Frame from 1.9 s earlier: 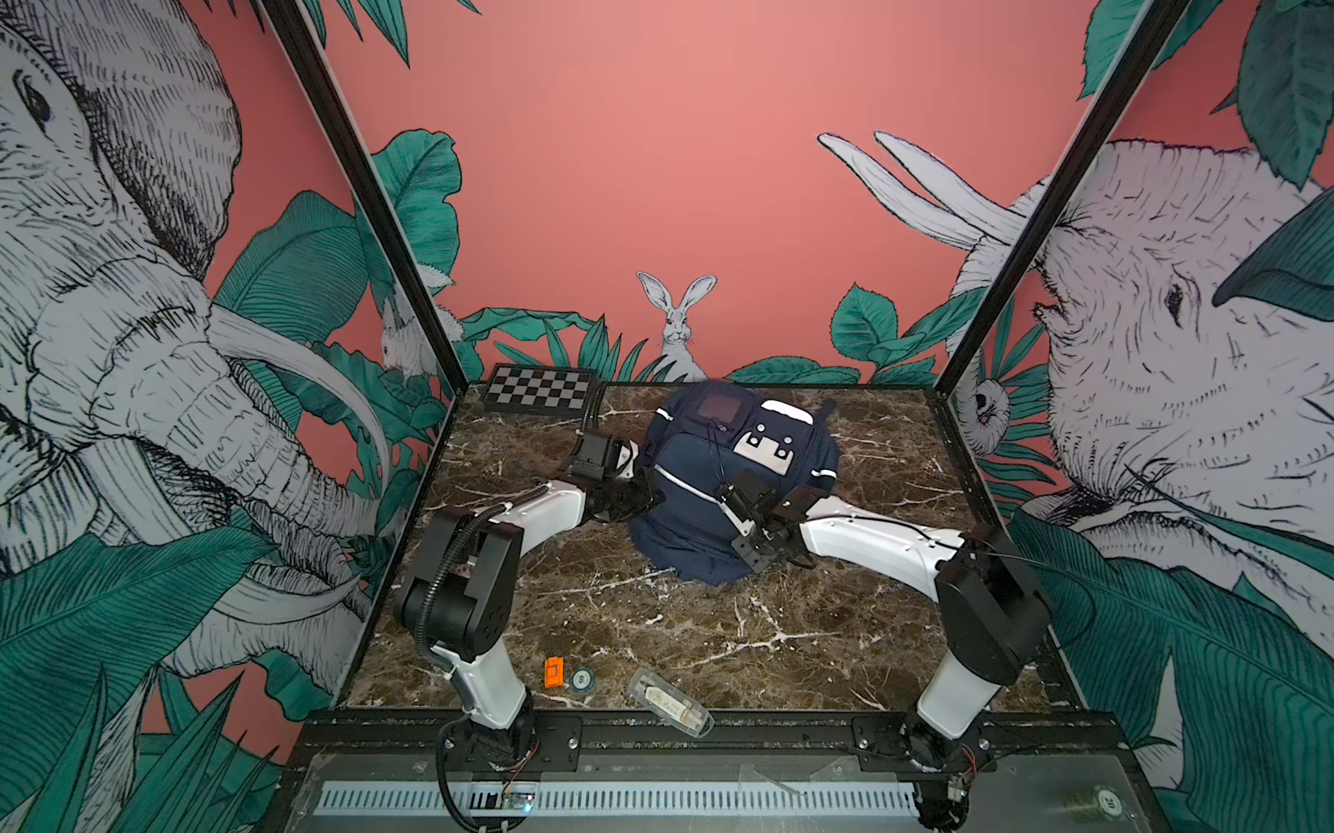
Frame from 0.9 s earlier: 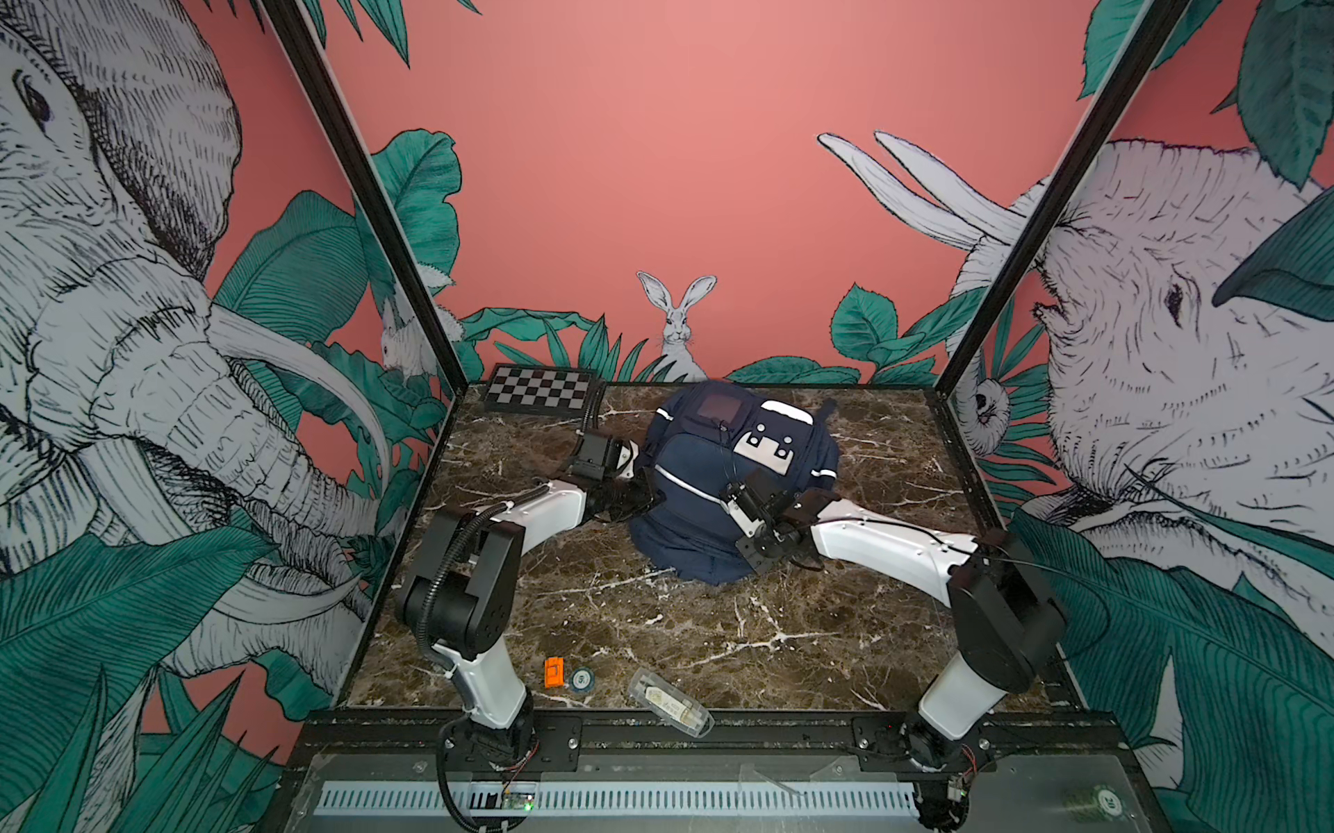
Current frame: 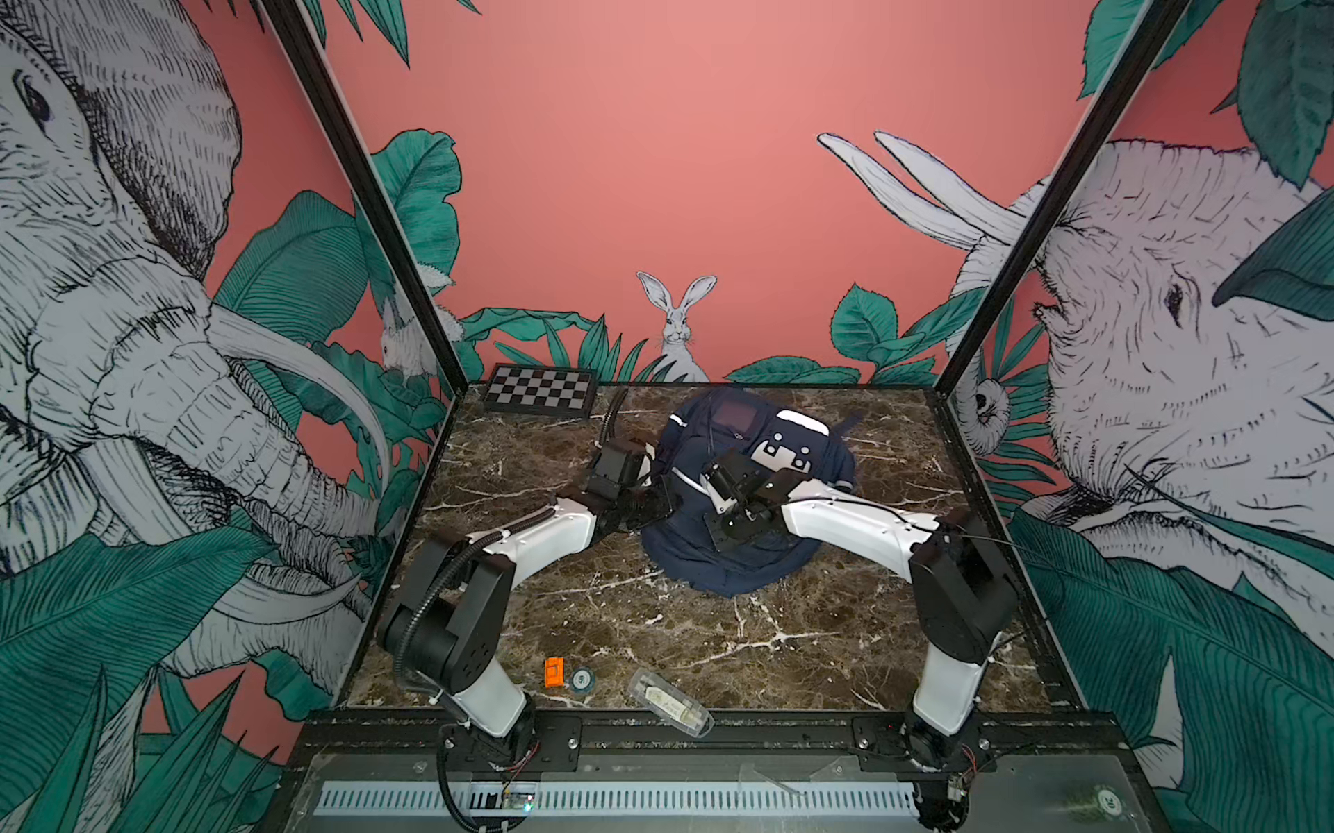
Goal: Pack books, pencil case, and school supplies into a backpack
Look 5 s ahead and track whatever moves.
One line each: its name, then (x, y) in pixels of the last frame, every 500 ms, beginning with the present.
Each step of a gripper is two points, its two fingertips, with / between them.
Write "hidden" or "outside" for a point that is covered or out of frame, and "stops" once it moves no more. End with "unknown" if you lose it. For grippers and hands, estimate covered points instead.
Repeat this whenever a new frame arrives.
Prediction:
navy backpack: (744, 487) (738, 481) (736, 481) (737, 481) (738, 481) (741, 485) (739, 487) (726, 486) (717, 481) (725, 482) (739, 484)
left gripper: (677, 502)/(673, 512) (690, 523)/(686, 533) (696, 527)/(692, 537) (693, 500)/(688, 510) (690, 473)/(684, 483) (685, 476)/(678, 487) (672, 479)/(667, 489) (657, 486)/(653, 496) (654, 492)/(650, 503) (682, 506)/(678, 516) (700, 506)/(697, 516)
right gripper: (717, 535)/(725, 544) (740, 529)/(748, 537) (717, 552)/(725, 560) (732, 549)/(740, 557) (746, 546)/(755, 554) (708, 551)/(716, 559) (682, 540)/(690, 549) (675, 531)/(683, 539) (689, 512)/(697, 521) (766, 488)/(770, 499) (777, 531)/(783, 541)

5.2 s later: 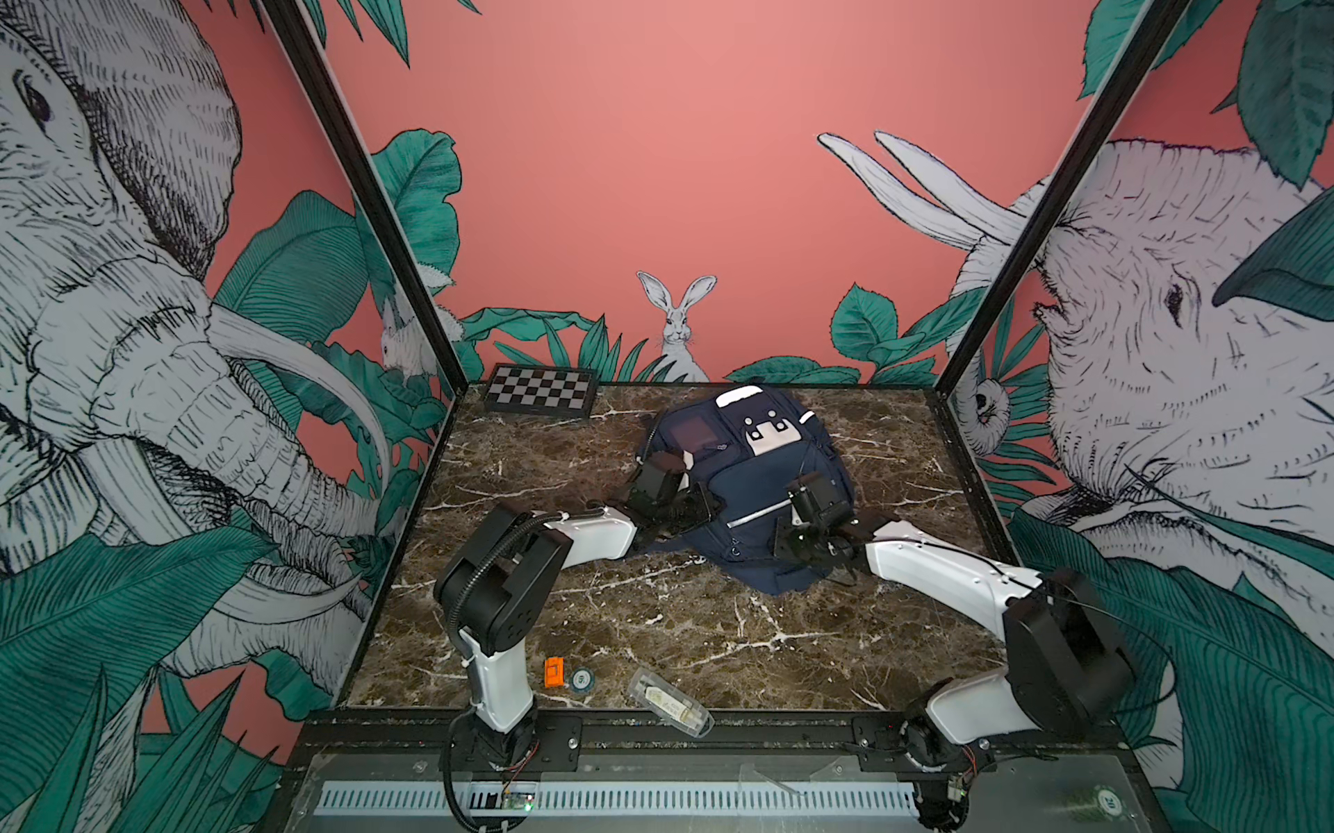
navy backpack: (744, 485) (736, 479) (715, 476) (713, 475) (717, 475) (717, 475) (711, 471) stops
left gripper: (707, 506)/(704, 516) (719, 516)/(715, 527) (726, 532)/(722, 542) (727, 514)/(723, 525) (730, 502)/(725, 512) (729, 502)/(724, 512) (714, 499)/(710, 509) (689, 524)/(683, 536) (678, 602)/(666, 617) (666, 679)/(648, 697) (677, 696)/(658, 716)
right gripper: (782, 548)/(788, 558) (790, 504)/(796, 514) (780, 523)/(786, 533) (771, 537)/(777, 548) (769, 539)/(775, 550) (758, 541)/(764, 551) (732, 542)/(740, 551) (711, 566)/(721, 573) (700, 616)/(715, 622) (689, 666)/(709, 670) (690, 690)/(709, 694)

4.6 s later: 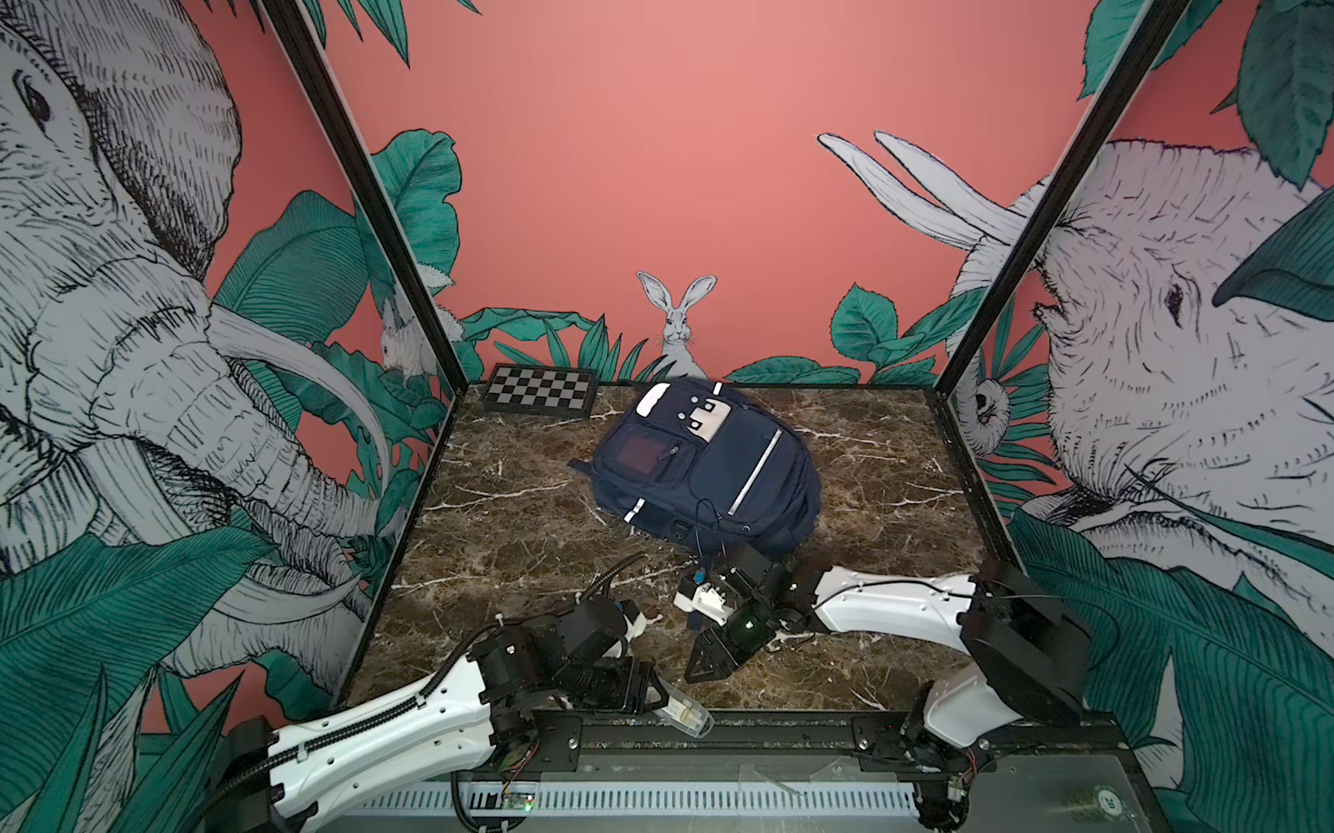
clear plastic pencil case: (669, 702) (671, 704) (683, 696) (687, 658) (688, 637) (696, 633) (692, 637) (689, 637) (711, 623) (781, 585) (839, 538)
left gripper: (667, 693)/(648, 712) (679, 697)/(660, 717) (688, 673)/(671, 693) (694, 633)/(679, 653) (693, 627)/(680, 650) (700, 635)/(687, 658) (690, 631)/(679, 653) (683, 631)/(672, 652) (685, 609)/(675, 633) (716, 547)/(706, 570) (772, 515)/(760, 525)
right gripper: (686, 675)/(707, 679) (691, 694)/(710, 698) (690, 688)/(707, 697) (691, 651)/(704, 665) (694, 624)/(704, 639) (692, 615)/(704, 631) (688, 621)/(702, 636) (683, 624)/(699, 639) (702, 612)/(716, 629) (772, 572)/(782, 592) (833, 526)/(844, 547)

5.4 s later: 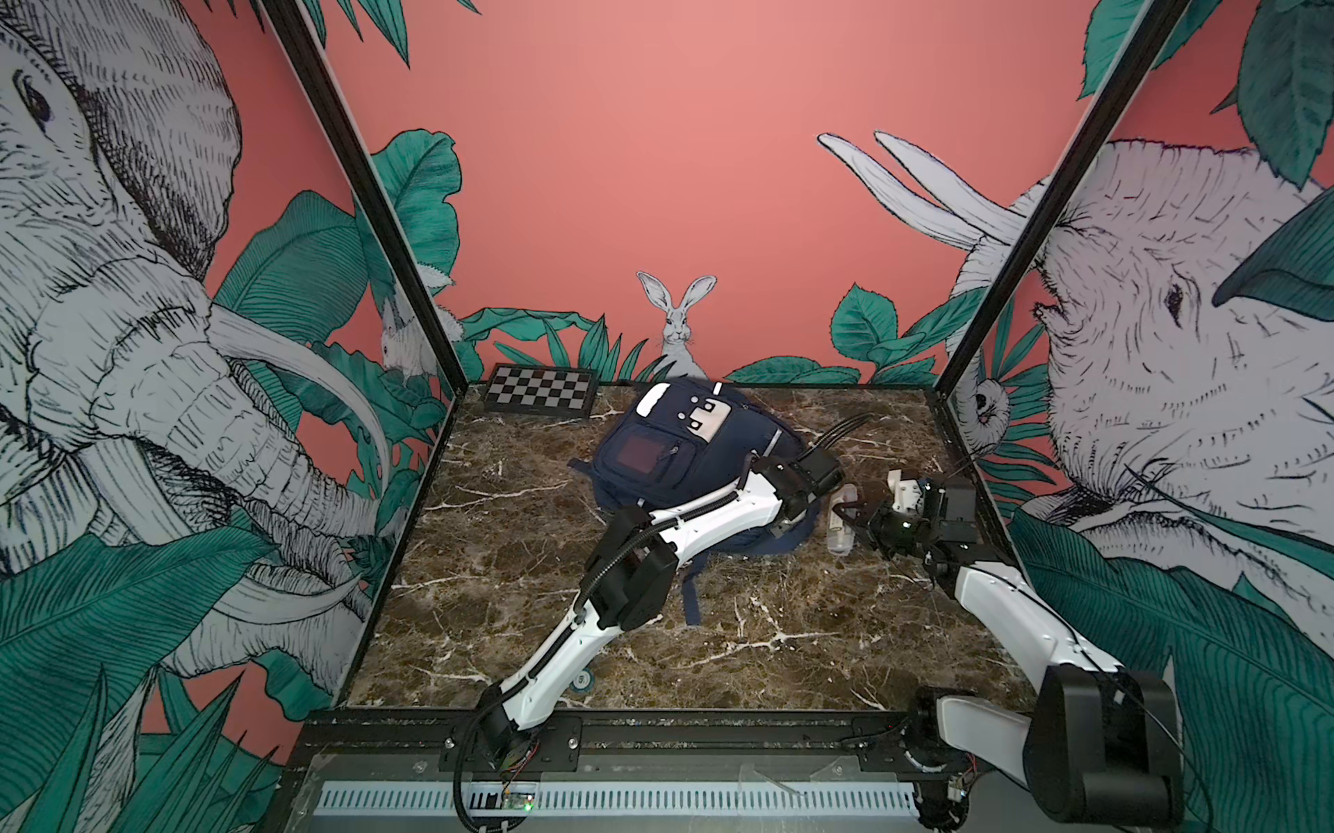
clear plastic pencil case: (842, 521) (836, 514) (813, 506) hidden hidden hidden hidden hidden hidden hidden hidden
left gripper: (803, 523)/(792, 529) (805, 519)/(794, 525) (798, 500)/(788, 508) (775, 504)/(765, 512) (755, 501)/(745, 509) (744, 500)/(734, 506) (719, 504)/(709, 509) (677, 510)/(667, 514) (673, 494)/(669, 504) stops
right gripper: (838, 510)/(848, 531) (836, 506)/(844, 525) (815, 500)/(823, 519) (792, 479)/(798, 496) (767, 480)/(773, 496) (770, 486)/(778, 503) (761, 510)/(768, 525) (736, 541)/(742, 552) (692, 546)/(700, 554) stops

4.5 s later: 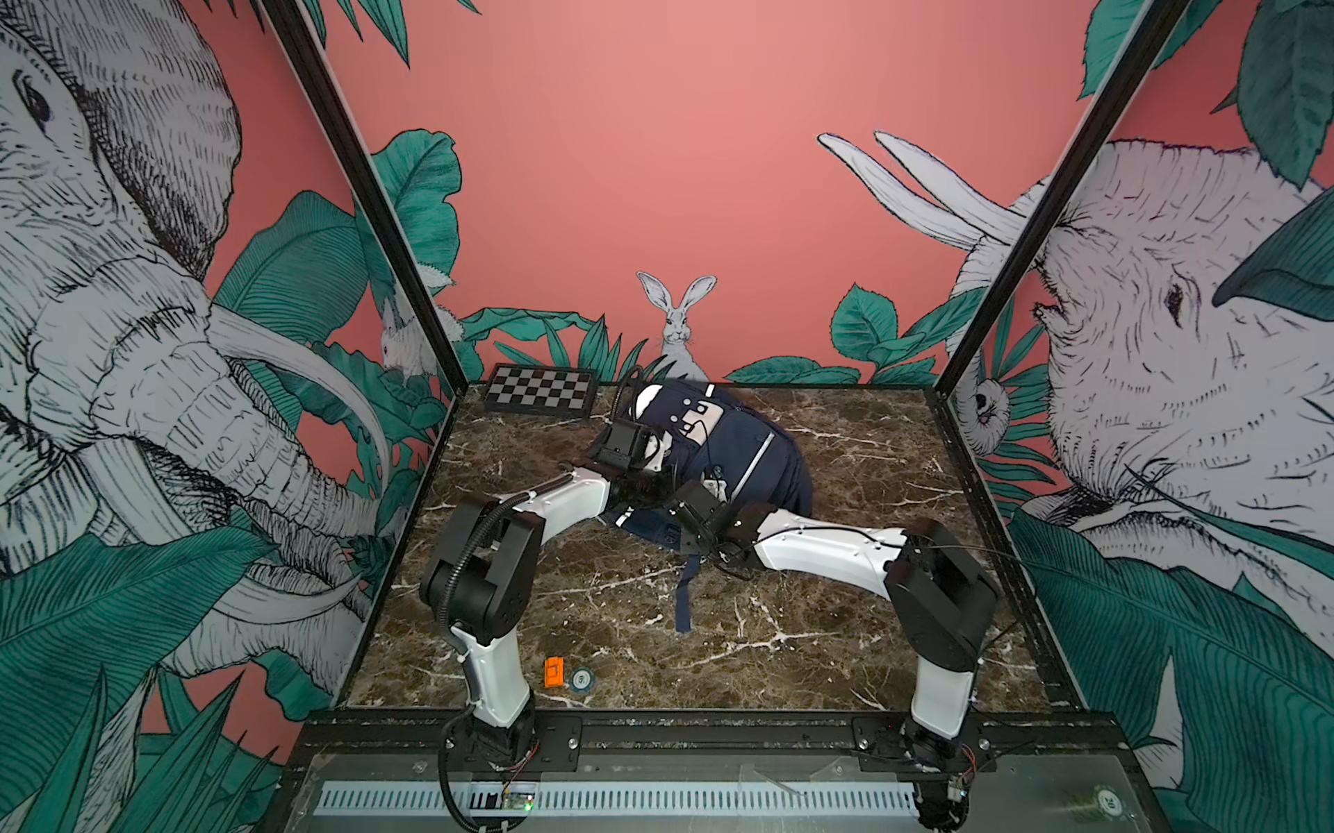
right gripper: (680, 541)/(688, 550) (683, 541)/(691, 550) (686, 541)/(694, 550) (697, 544)/(705, 552) (720, 550)/(729, 559) (728, 554)/(737, 562) (702, 549)/(710, 557) (682, 548)/(690, 556) (696, 550)/(705, 558) (728, 546)/(736, 554) (758, 521)/(765, 531)

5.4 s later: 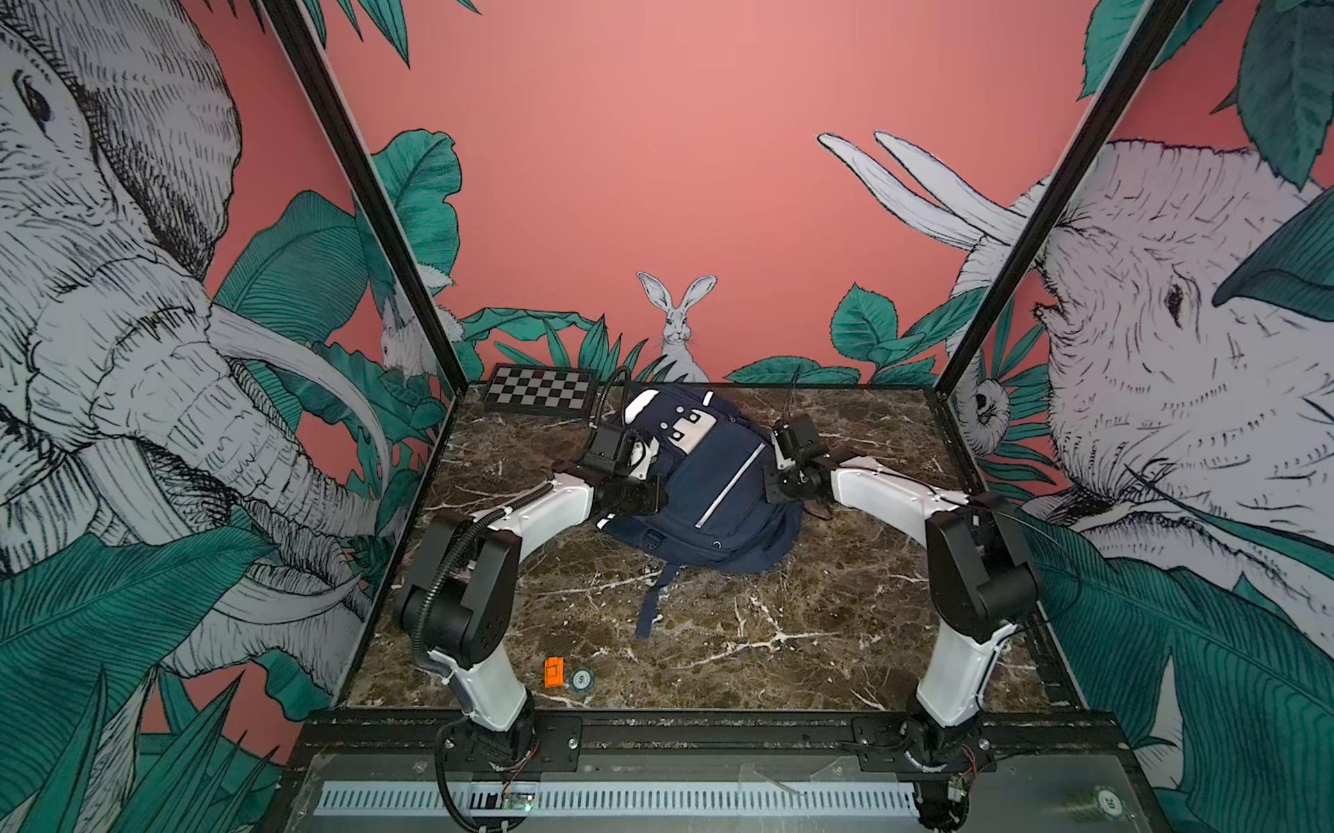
navy backpack: (696, 479) (707, 484) (719, 489) (726, 491) (728, 491) (729, 491) (721, 489) (707, 481) stops
left gripper: (665, 496)/(661, 506) (667, 492)/(663, 504) (670, 489)/(666, 501) (673, 498)/(668, 511) (675, 521)/(669, 533) (672, 520)/(666, 532) (666, 516)/(660, 529) (672, 515)/(665, 527) (683, 506)/(677, 522) (664, 493)/(658, 519) (609, 487)/(604, 519)
right gripper: (765, 489)/(771, 500) (750, 523)/(757, 533) (734, 557)/(742, 565) (725, 575)/(733, 583) (727, 570)/(735, 579) (747, 562)/(756, 571) (776, 530)/(785, 540) (782, 499)/(789, 509) (805, 482)/(810, 500) (835, 489)/(837, 517) (869, 521)/(871, 546)

